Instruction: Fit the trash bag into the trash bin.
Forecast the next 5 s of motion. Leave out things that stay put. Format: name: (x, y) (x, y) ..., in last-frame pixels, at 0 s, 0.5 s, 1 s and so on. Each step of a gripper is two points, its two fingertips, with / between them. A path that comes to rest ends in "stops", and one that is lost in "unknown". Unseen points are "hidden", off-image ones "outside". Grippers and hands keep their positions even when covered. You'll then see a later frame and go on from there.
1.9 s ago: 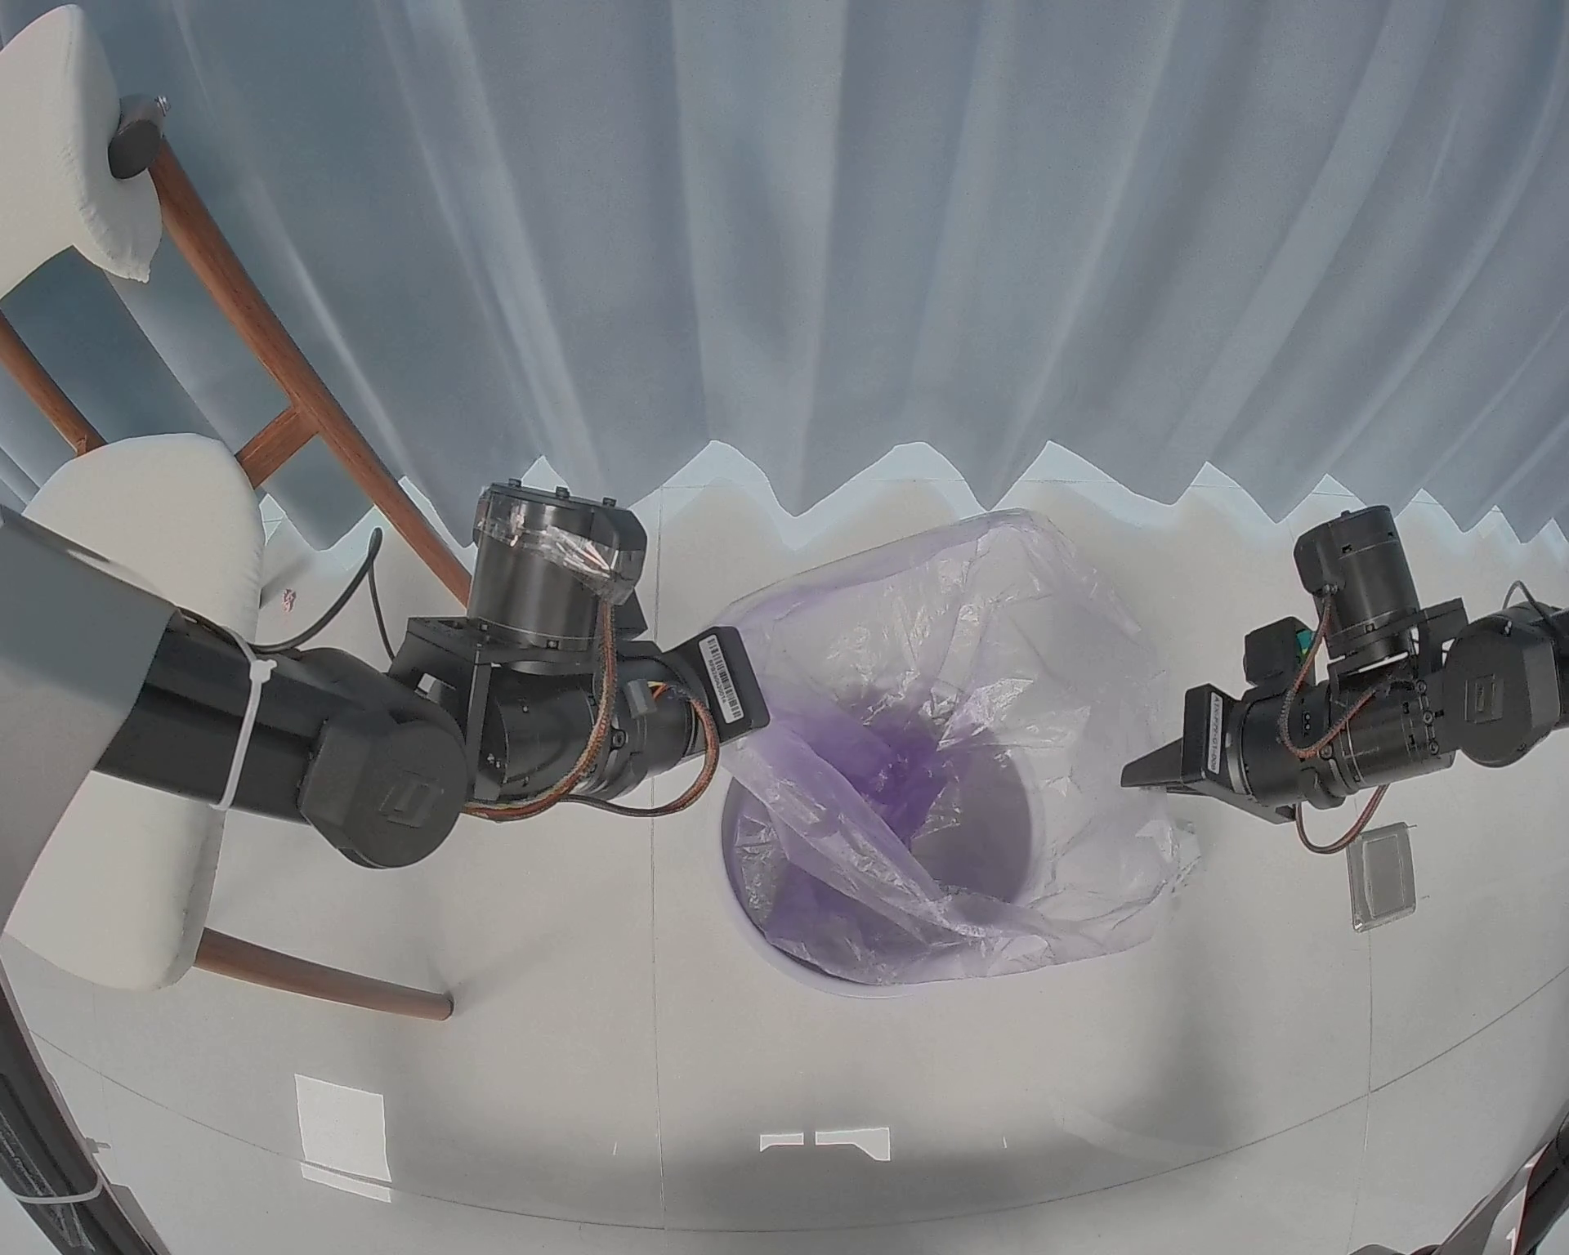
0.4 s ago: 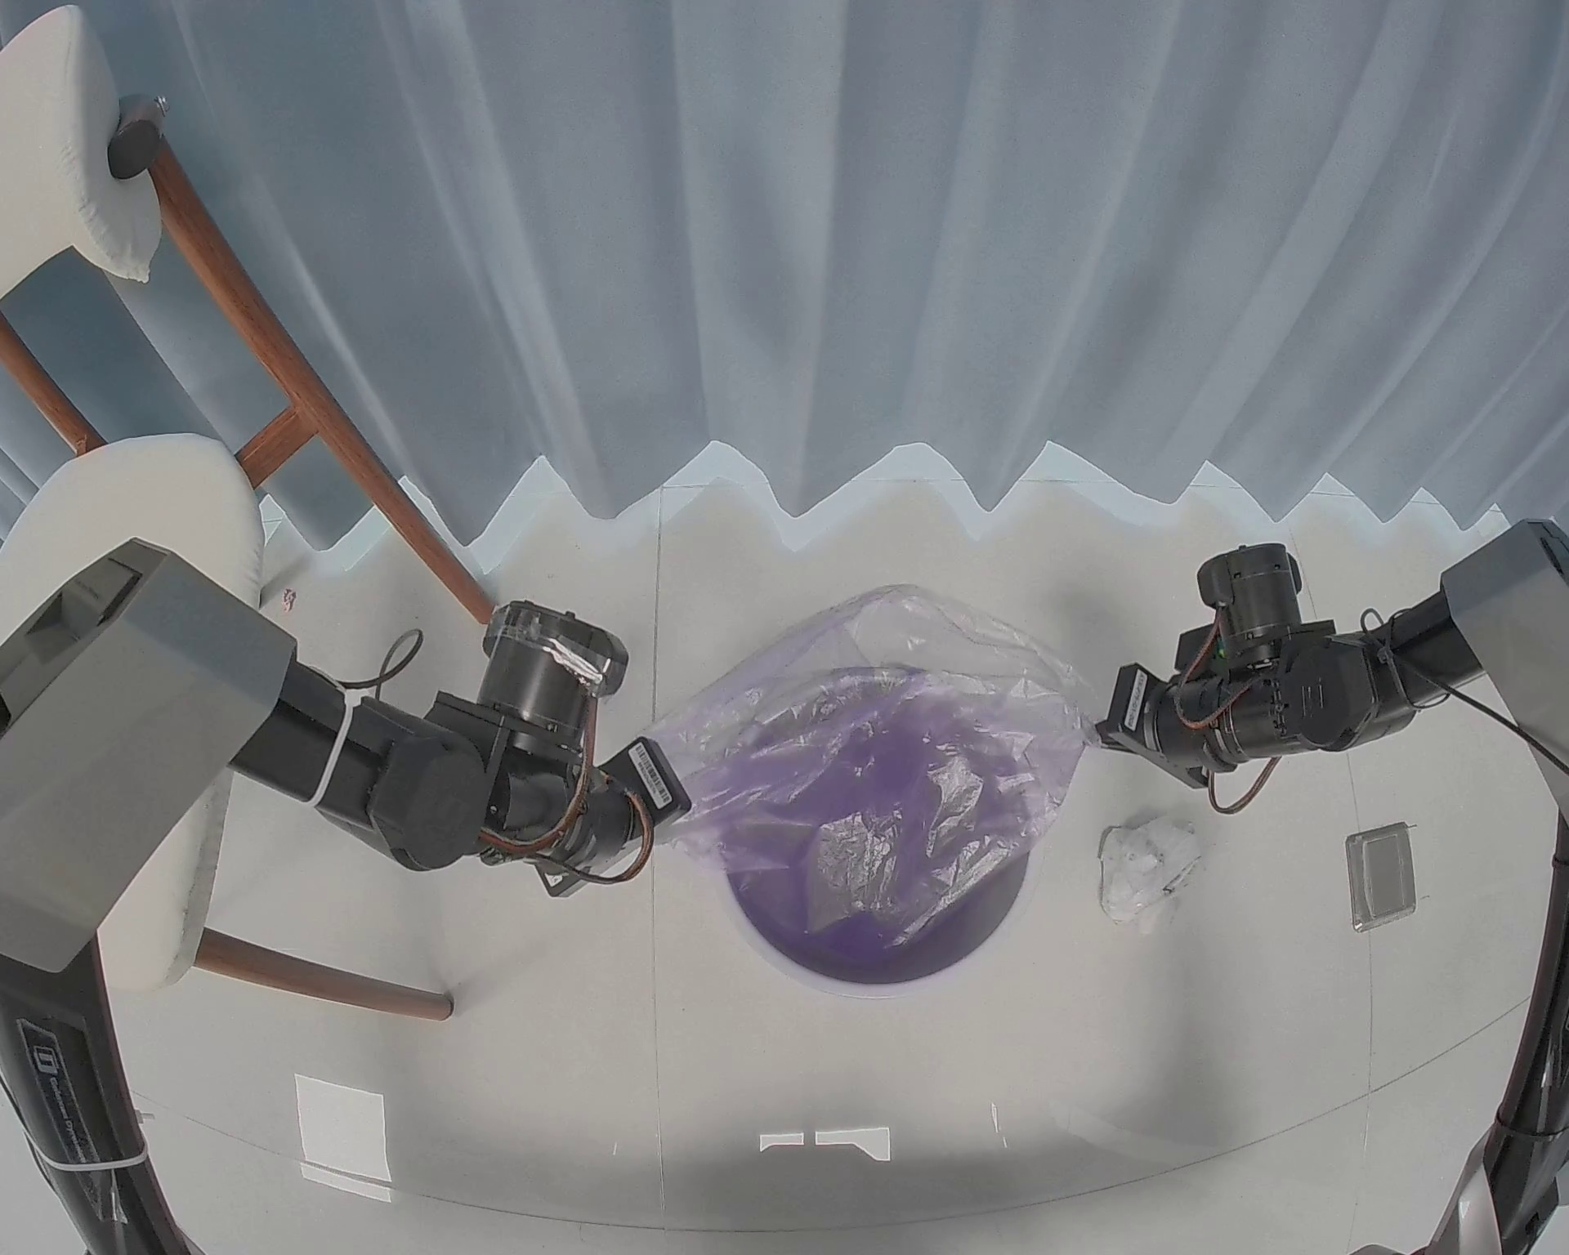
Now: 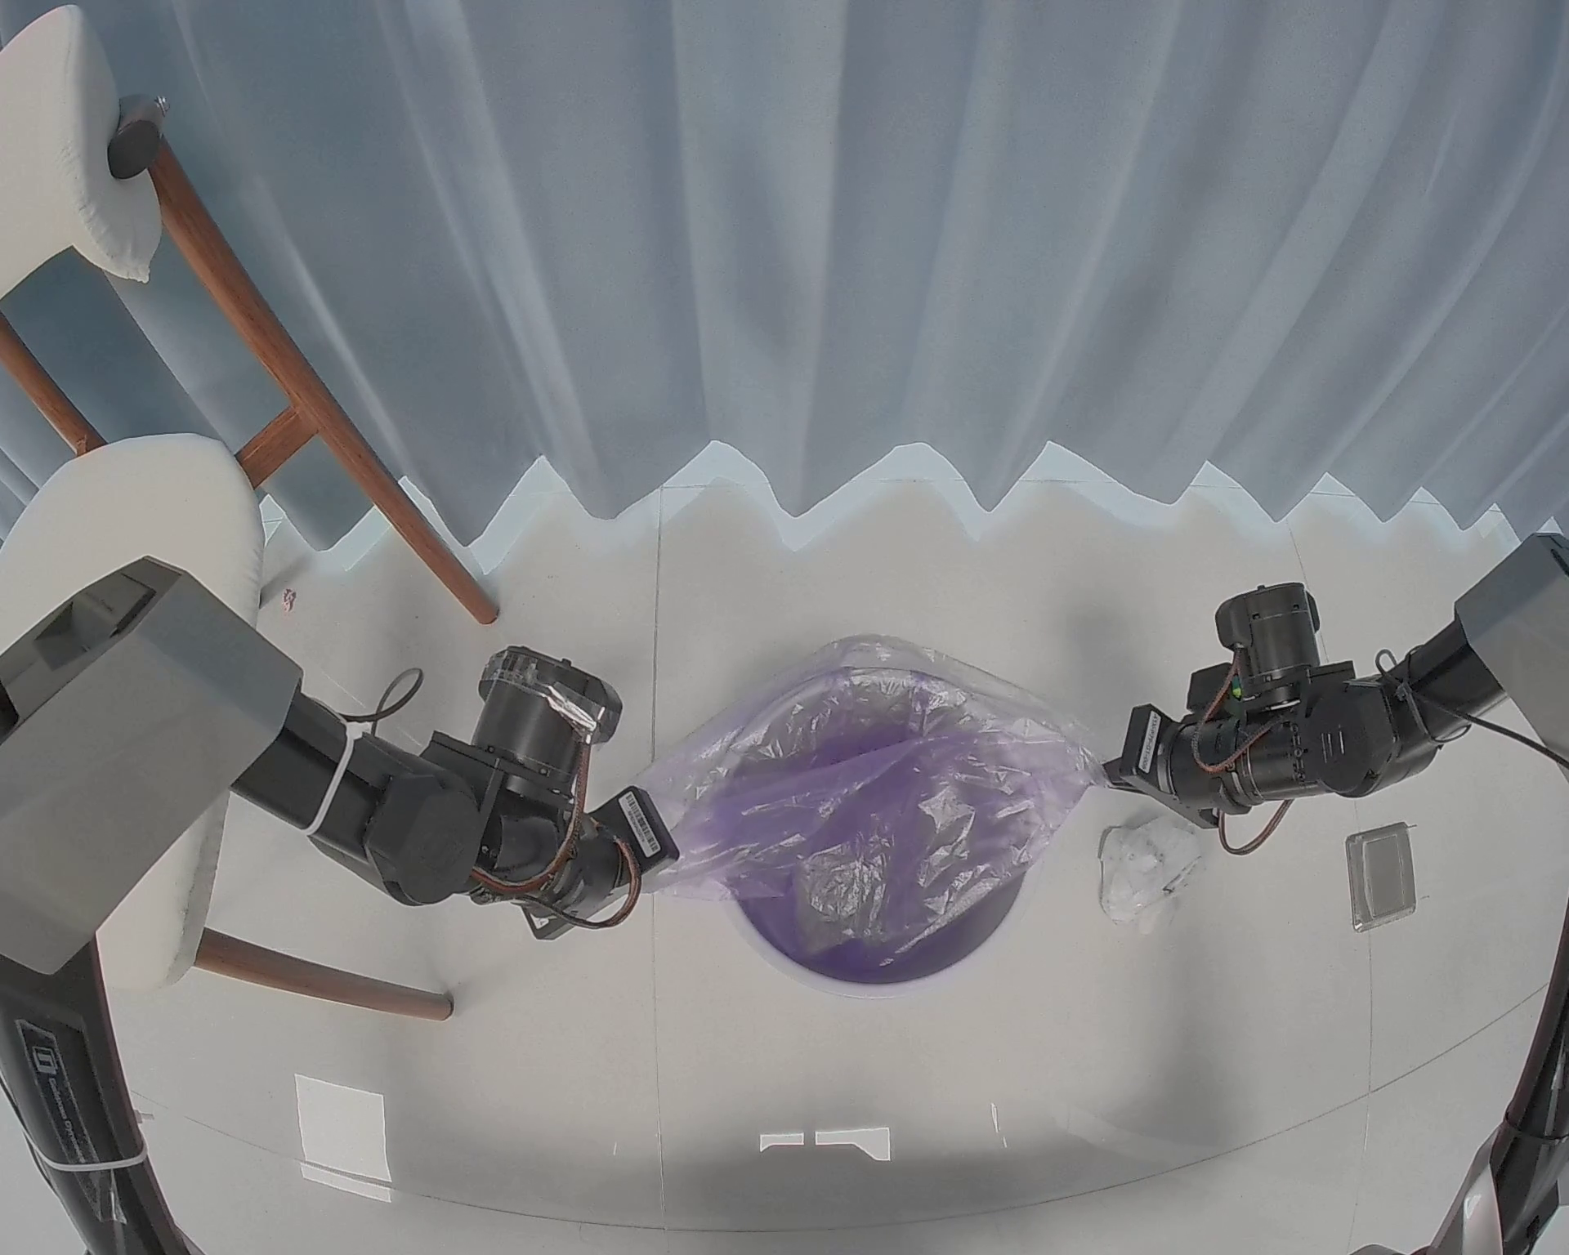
translucent purple trash bag: (873, 797) (870, 819) (865, 821) (859, 821) (858, 821) (858, 821) (858, 821) (858, 821) (861, 830) (864, 842) (867, 853)
robot's left gripper: (651, 877)/(656, 873) (646, 915)/(652, 913) (588, 950)/(698, 915) (558, 964)/(666, 934) (563, 986)/(675, 966) (562, 987)/(674, 968) (563, 978)/(676, 970) (580, 978)/(695, 977) (579, 980)/(694, 979) (555, 986)/(667, 981) (547, 984)/(646, 979)
robot's right gripper: (1098, 782)/(1103, 785) (1107, 796)/(1111, 799) (1089, 720)/(1139, 806) (990, 662)/(1059, 783) (872, 777)/(923, 830) (927, 882)/(933, 887) (868, 774)/(960, 853) (827, 740)/(930, 811) (891, 815)/(897, 819) (955, 977)/(963, 980) (913, 1100)/(920, 1102)

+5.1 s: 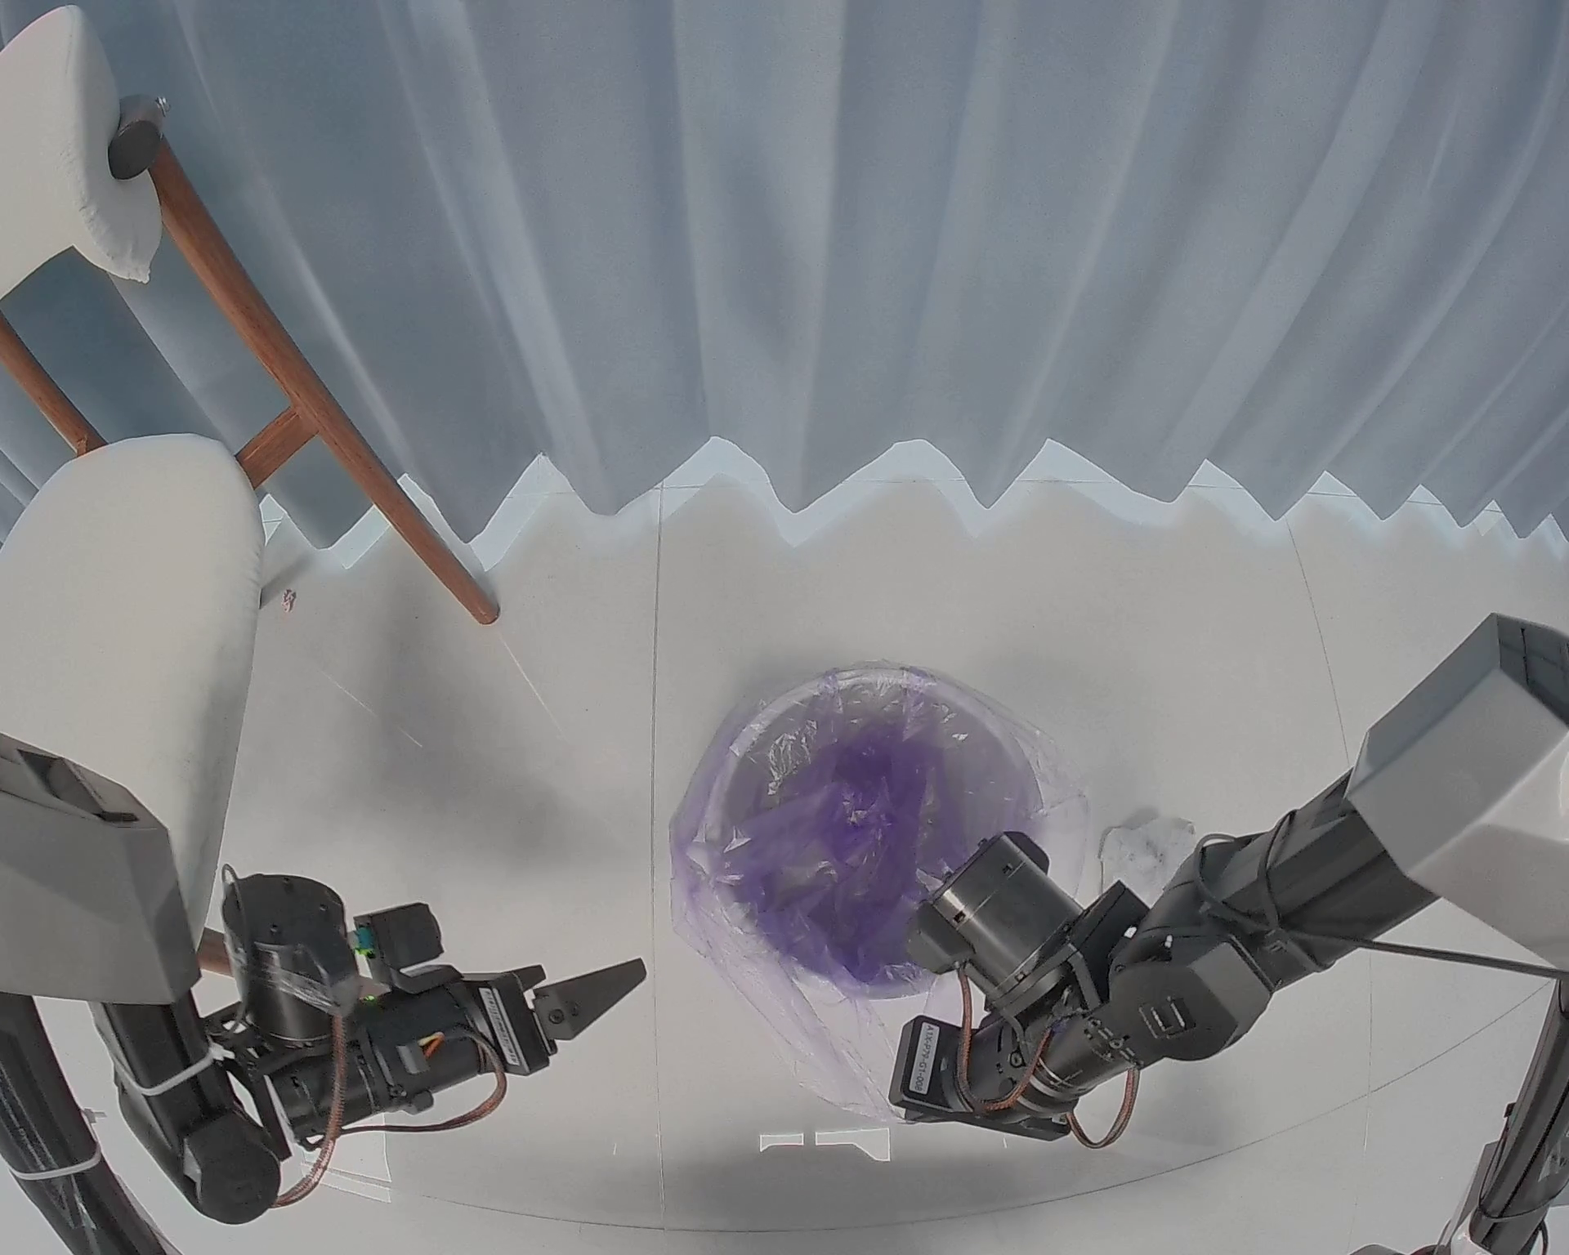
robot's left gripper: (541, 973)/(636, 969) (583, 926)/(670, 920) (683, 921)/(767, 919) (656, 922)/(661, 921) (627, 875)/(632, 874) (670, 860)/(674, 858) (673, 873)/(678, 871) (612, 889)/(702, 847) (555, 895)/(647, 852) (534, 897)/(624, 855) (529, 897)/(617, 856)
robot's right gripper: (917, 1116)/(924, 1118) (909, 1122)/(917, 1123) (907, 1125)/(914, 1127) (912, 1130)/(919, 1132) (913, 1098)/(920, 1099) (928, 1069)/(944, 1074) (974, 966)/(1073, 1029) (1081, 791)/(1154, 872) (1069, 825)/(1074, 829) (1117, 800)/(1121, 804) (1066, 815)/(1070, 819)

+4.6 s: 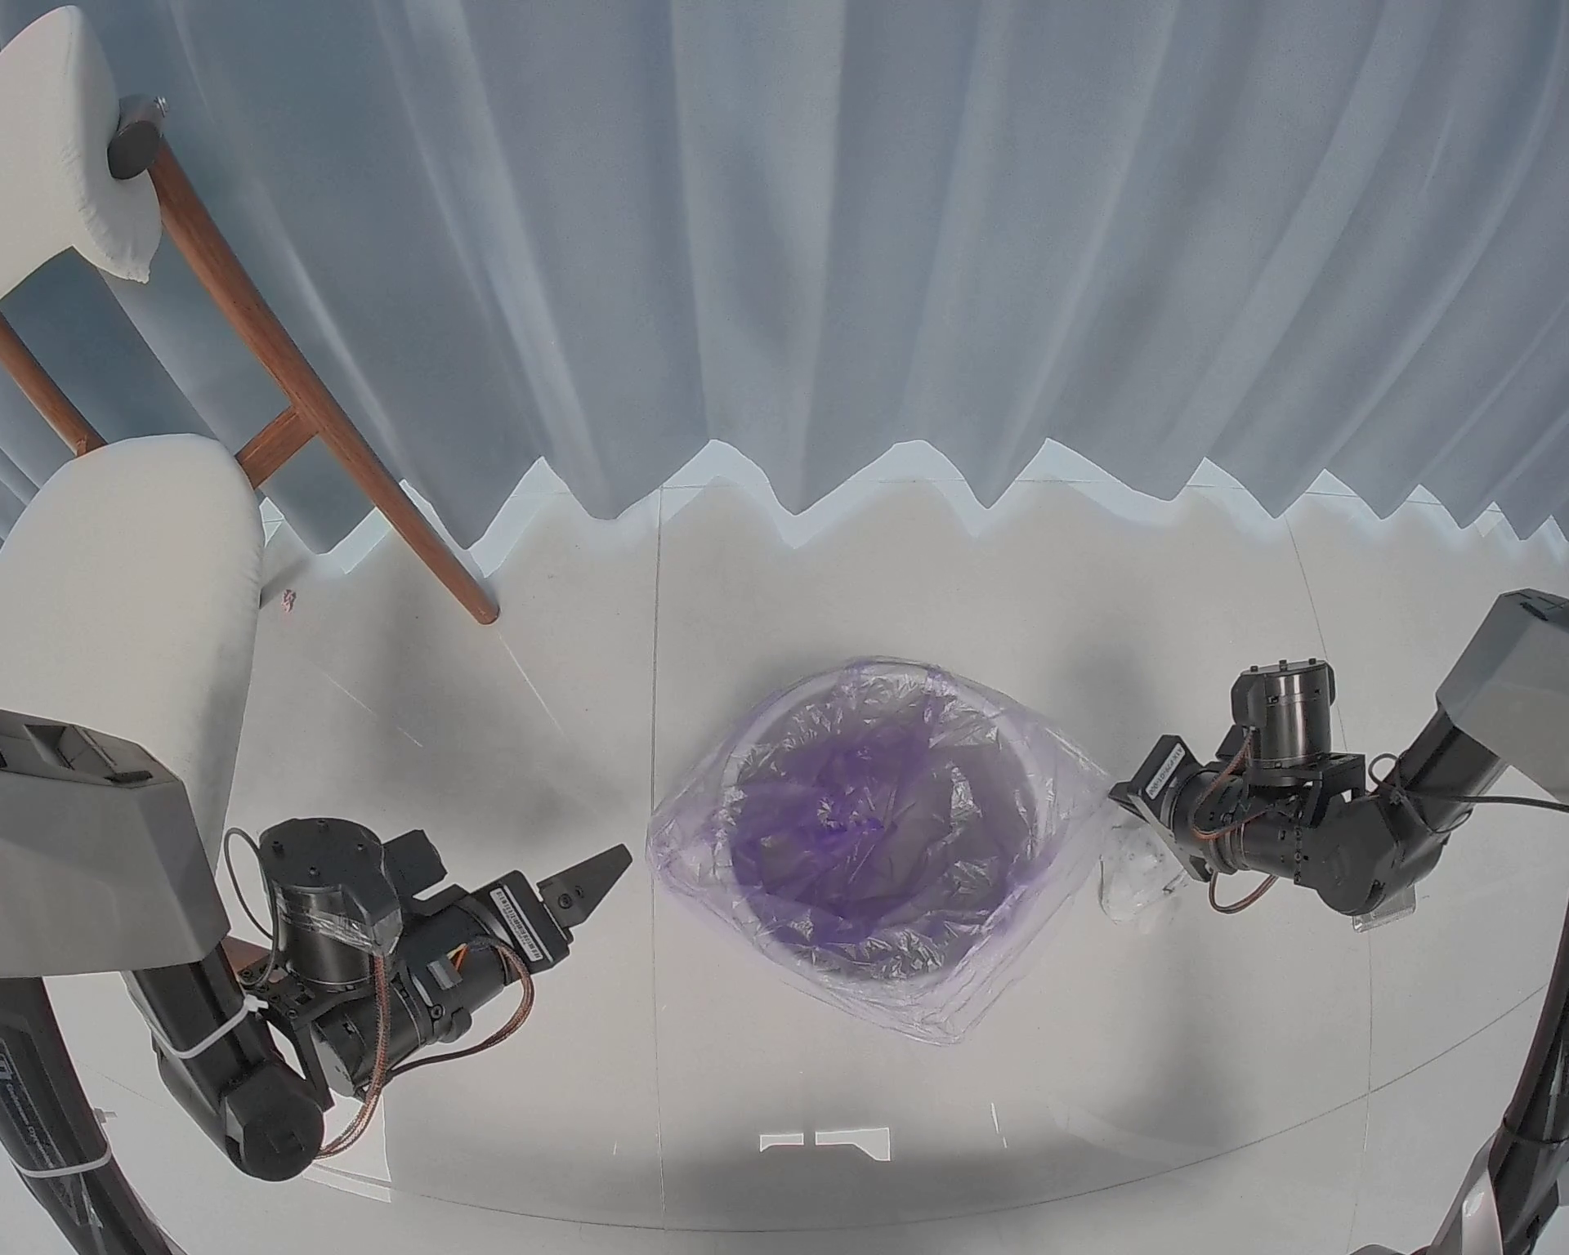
translucent purple trash bag: (883, 841) (878, 840) (873, 839) (868, 838) (868, 838) (858, 837) (851, 837) (851, 843) (851, 843) (851, 843) (855, 887)
round plastic trash bin: (885, 824) (885, 824) (885, 824) (885, 824) (885, 824) (873, 825) (863, 827) (865, 829) (865, 829) (865, 829) (865, 873)
robot's left gripper: (533, 898)/(623, 857) (525, 901)/(614, 860) (522, 906)/(611, 865) (584, 808)/(668, 762) (645, 810)/(718, 772) (638, 788)/(708, 747) (670, 768)/(746, 728) (605, 766)/(680, 719) (611, 760)/(687, 713) (548, 746)/(628, 691) (527, 730)/(605, 671)
robot's right gripper: (1116, 799)/(1120, 803) (1052, 823)/(1056, 826) (1027, 817)/(1081, 857) (1133, 832)/(1196, 904) (1181, 780)/(1232, 867) (1179, 783)/(1230, 870) (1178, 788)/(1229, 874) (1177, 798)/(1229, 884) (1116, 819)/(1183, 892) (974, 861)/(1071, 903) (967, 896)/(980, 899)

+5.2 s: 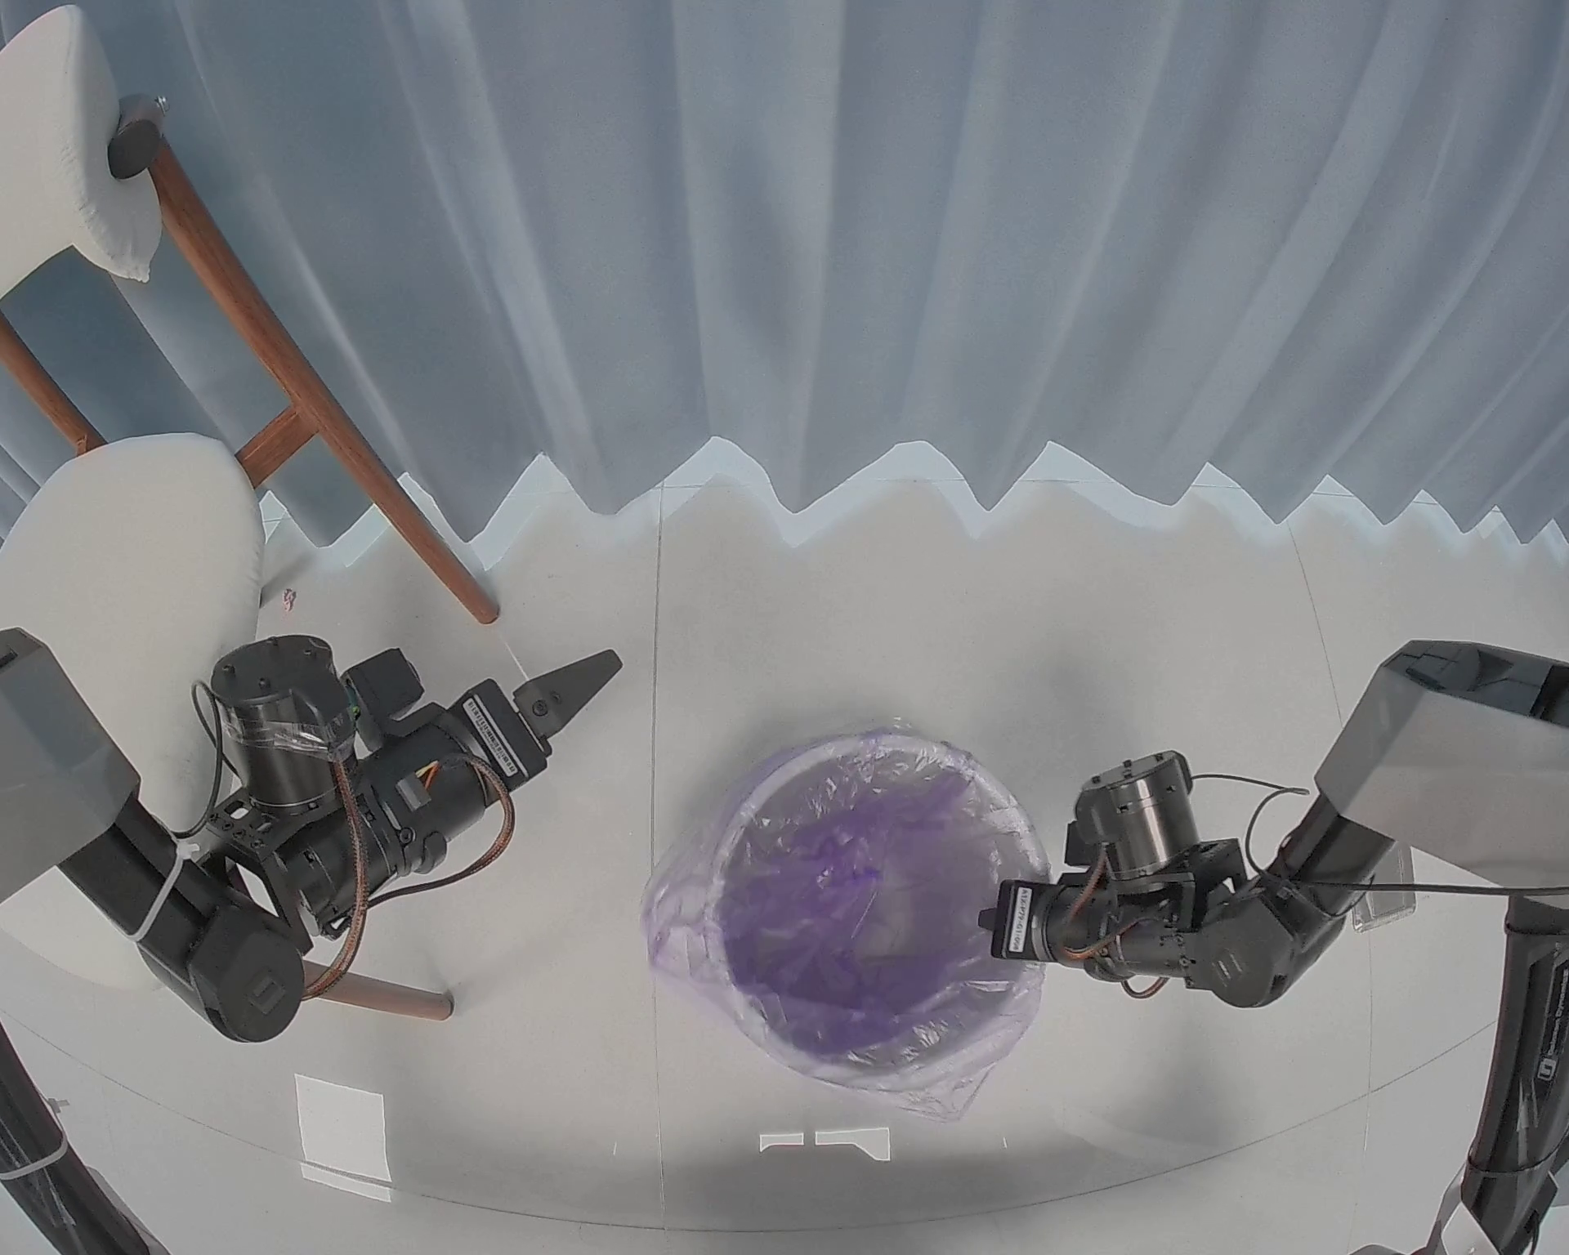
translucent purple trash bag: (858, 917) (885, 944) (891, 951) (894, 958) (890, 939) (888, 904) (885, 886) (878, 894) (876, 893) (877, 871) (876, 846)
round plastic trash bin: (865, 902) (897, 927) (902, 935) (904, 947) (911, 932) (905, 896) (901, 878) (896, 885) (894, 882) (893, 856) (893, 829)
robot's left gripper: (532, 720)/(611, 662) (612, 859)/(701, 844) (638, 914)/(728, 916) (667, 894)/(671, 894) (616, 924)/(620, 924) (633, 915)/(636, 914) (684, 889)/(688, 887) (622, 904)/(693, 863) (644, 931)/(722, 893) (649, 934)/(717, 899) (671, 930)/(675, 928)
robot's right gripper: (983, 920)/(996, 921) (1023, 912)/(1035, 910) (1025, 913)/(1037, 911) (1024, 927)/(1035, 925) (1040, 903)/(1051, 901) (1046, 883)/(1057, 887) (1021, 913)/(1032, 918) (1019, 918)/(1031, 922) (1020, 916)/(1031, 920) (1021, 907)/(1032, 912) (1022, 863)/(1032, 871)

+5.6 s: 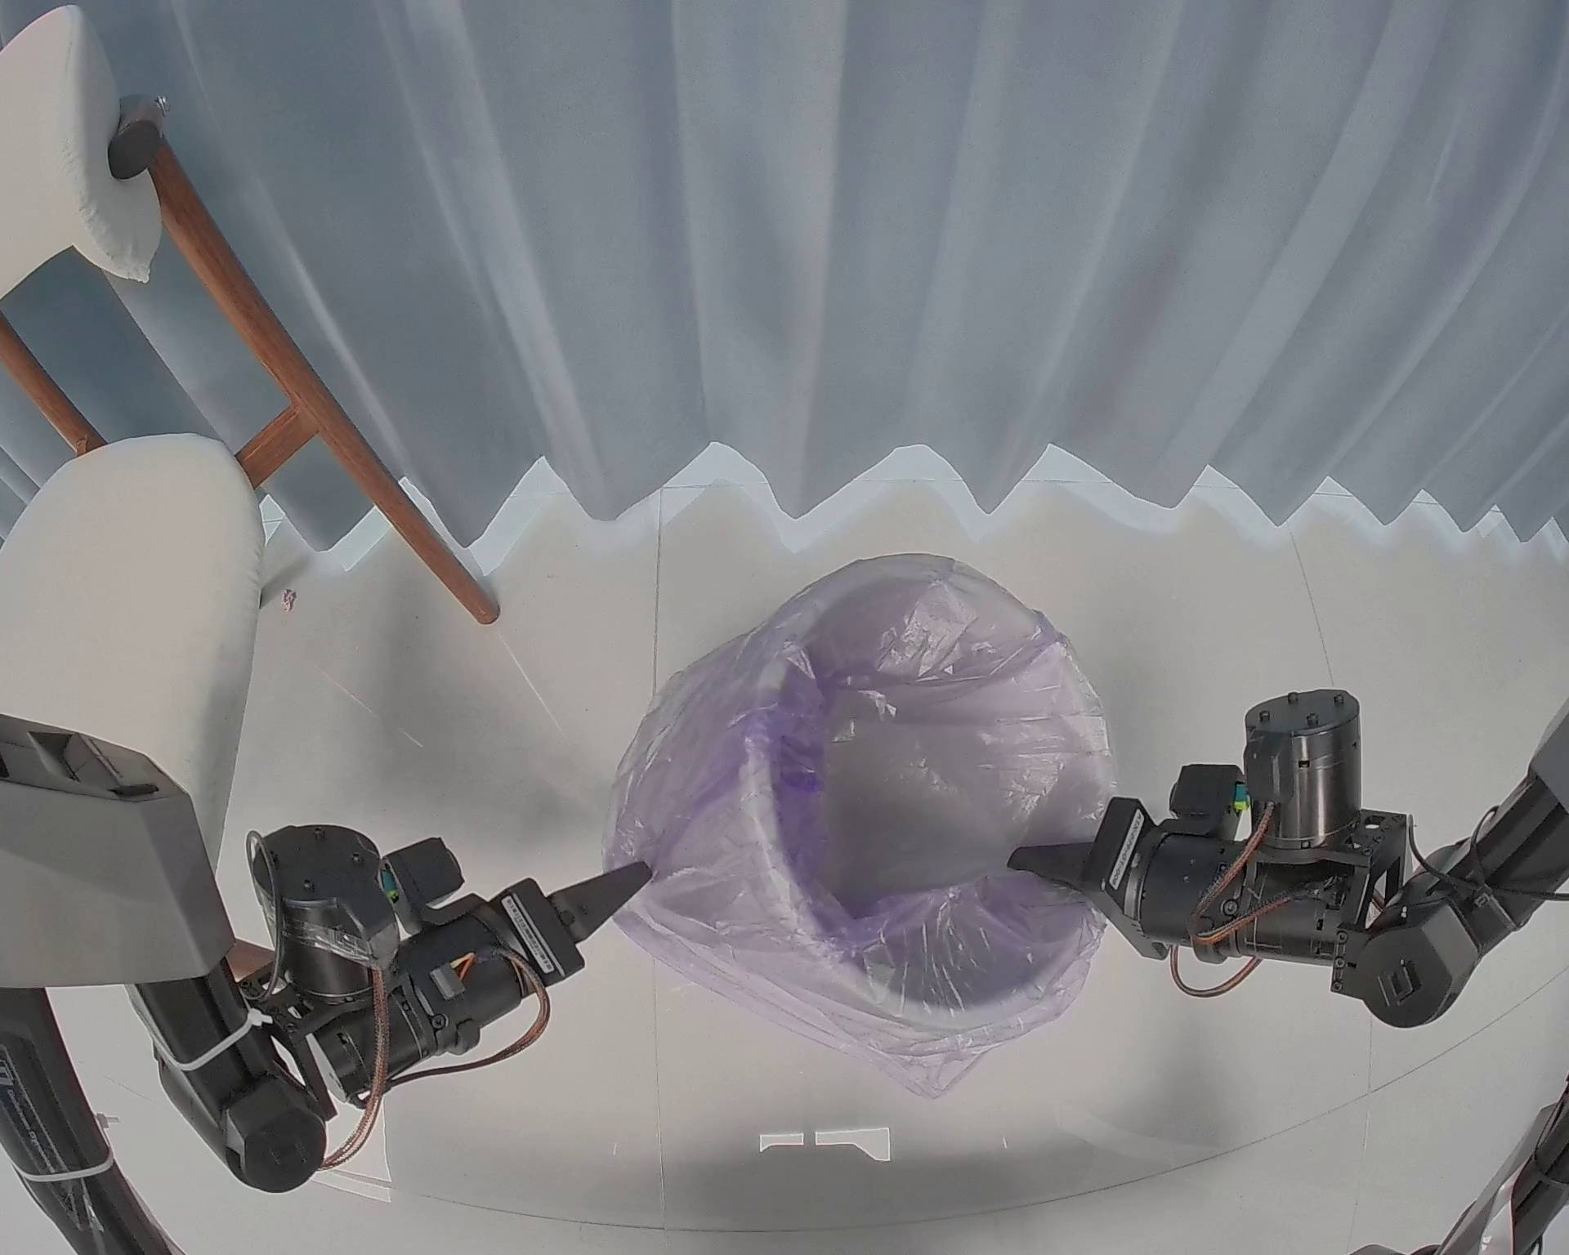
translucent purple trash bag: (873, 811) (886, 778) (901, 767) (901, 776) (901, 774) (898, 767) (896, 754) (895, 750) (895, 754) (883, 803) (868, 863)
round plastic trash bin: (895, 797) (905, 762) (917, 747) (918, 754) (918, 751) (914, 743) (913, 730) (912, 726) (908, 730) (891, 779) (870, 841)
robot's left gripper: (589, 903)/(642, 872) (541, 890)/(621, 843) (567, 919)/(650, 879) (694, 1021)/(799, 1013) (757, 1078)/(871, 1080) (769, 1010)/(873, 991) (727, 1015)/(822, 990) (682, 1037)/(778, 1010) (641, 990)/(739, 962) (536, 922)/(608, 884) (536, 916)/(608, 880)
robot's right gripper: (1018, 864)/(1027, 873) (1024, 835)/(1034, 846) (1019, 849)/(1028, 861) (1017, 865)/(1025, 878) (1017, 857)/(1025, 870) (1009, 859)/(1016, 873) (1004, 848)/(1011, 863) (1007, 827)/(1012, 843) (1010, 830)/(1018, 844) (1013, 868)/(1024, 877) (992, 902)/(1005, 910)

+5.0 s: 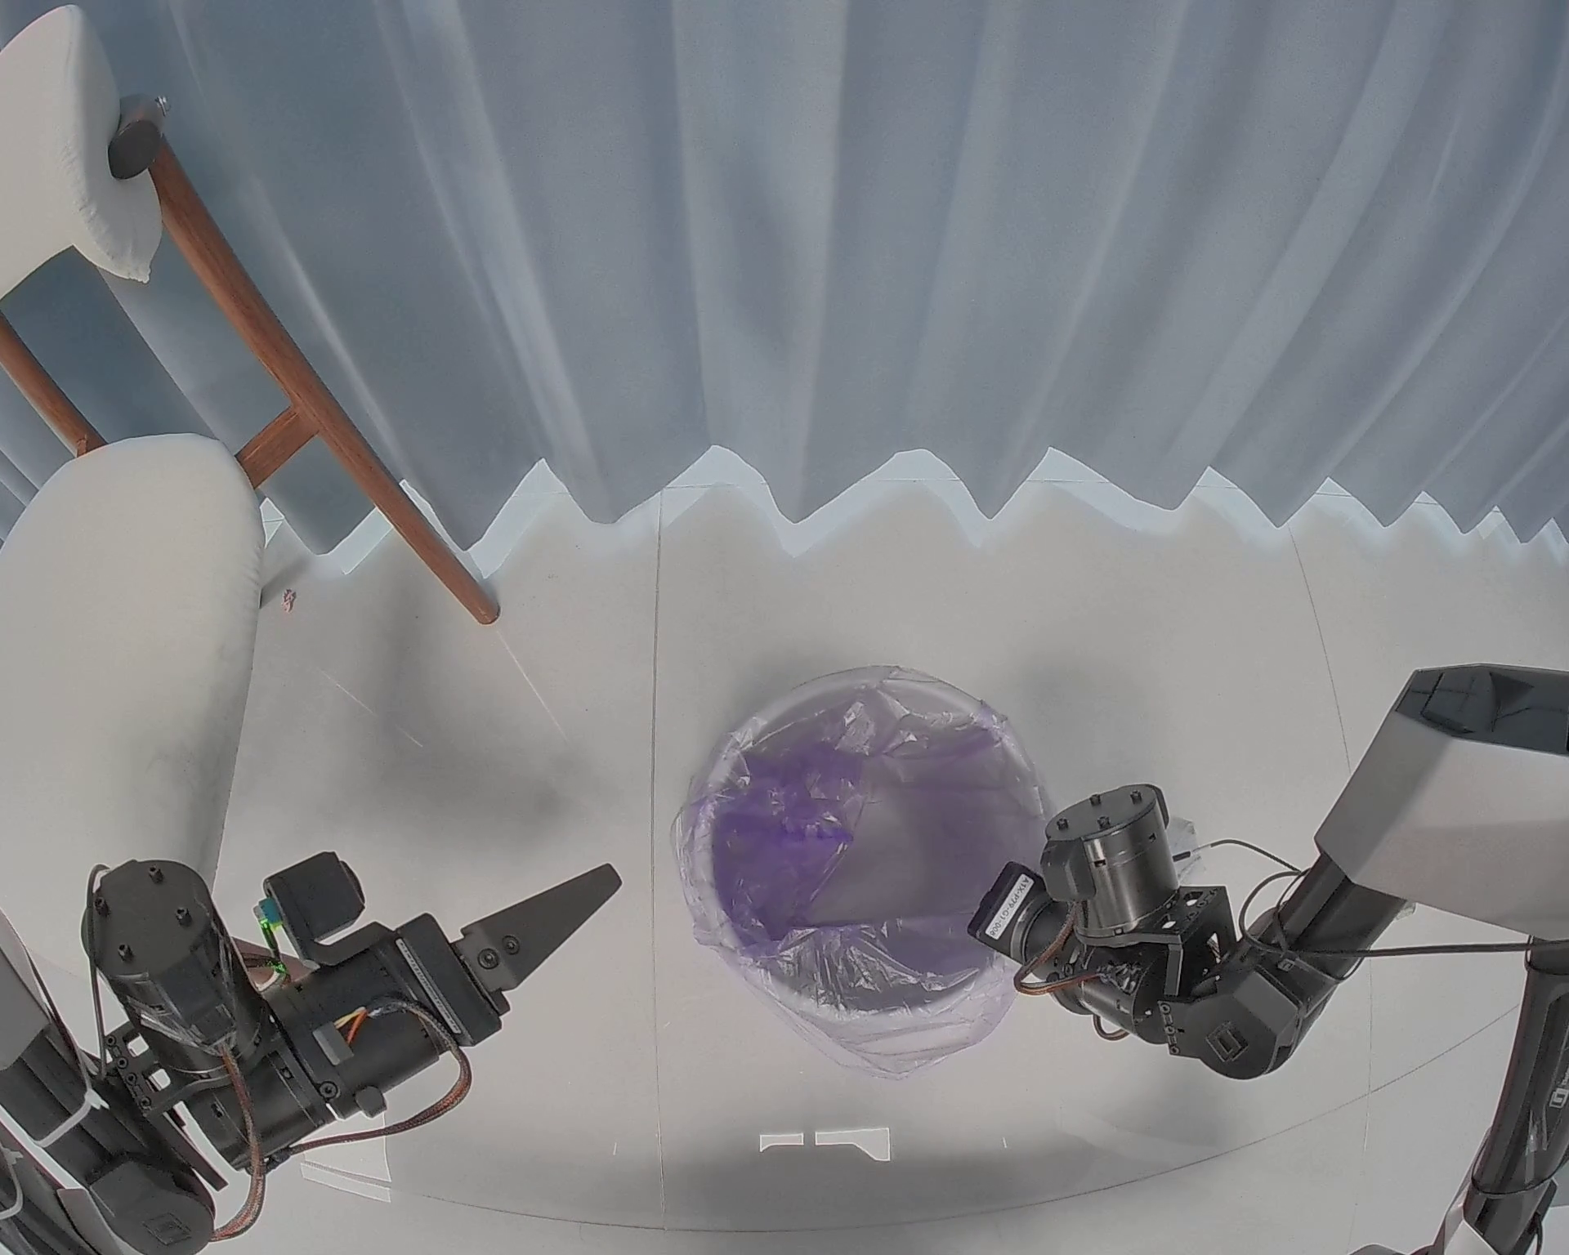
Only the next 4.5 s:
translucent purple trash bag: (868, 863) (848, 907) (848, 917) (858, 918) (867, 920) (872, 923) (878, 925) (860, 918) (826, 904) (831, 918)
round plastic trash bin: (870, 841) (848, 885) (848, 895) (848, 895) (849, 896) (854, 904) (859, 911) (837, 905) (799, 890) (808, 902)
robot's left gripper: (536, 916)/(608, 880) (536, 926)/(611, 892) (513, 918)/(593, 886) (576, 976)/(671, 949) (665, 1024)/(770, 985) (690, 993)/(797, 948) (727, 971)/(741, 966) (668, 919)/(682, 916) (633, 840)/(648, 841) (641, 836)/(655, 838)
robot's right gripper: (992, 902)/(1005, 910) (974, 935)/(998, 946) (938, 917)/(1040, 967) (1029, 824)/(1111, 899) (1150, 821)/(1208, 905) (1171, 845)/(1228, 927) (1180, 876)/(1239, 953) (1182, 859)/(1229, 937) (1113, 880)/(1151, 933) (1070, 909)/(1122, 937)

